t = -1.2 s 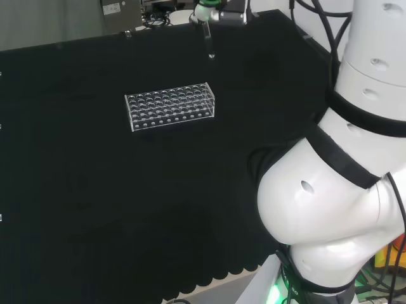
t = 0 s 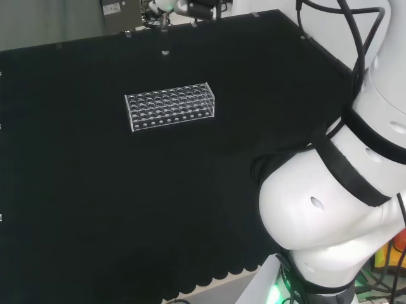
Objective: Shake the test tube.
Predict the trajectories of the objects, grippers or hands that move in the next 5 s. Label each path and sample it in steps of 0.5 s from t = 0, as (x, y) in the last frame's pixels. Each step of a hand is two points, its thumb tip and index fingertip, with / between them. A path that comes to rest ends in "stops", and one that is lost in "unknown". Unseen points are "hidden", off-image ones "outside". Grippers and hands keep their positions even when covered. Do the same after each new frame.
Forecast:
clear test tube: (164, 33) (193, 34) (223, 34) (252, 35) (199, 39) (173, 38) (210, 36) (220, 34) (231, 31) (197, 33) (172, 34)
white robot hand: (156, 12)/(165, 11) (185, 12)/(193, 11) (213, 13)/(222, 11) (242, 13)/(251, 11) (188, 18)/(197, 16) (162, 16)/(172, 15) (200, 15)/(209, 13) (211, 12)/(220, 11) (222, 10)/(231, 9) (187, 12)/(197, 10) (163, 12)/(172, 11)

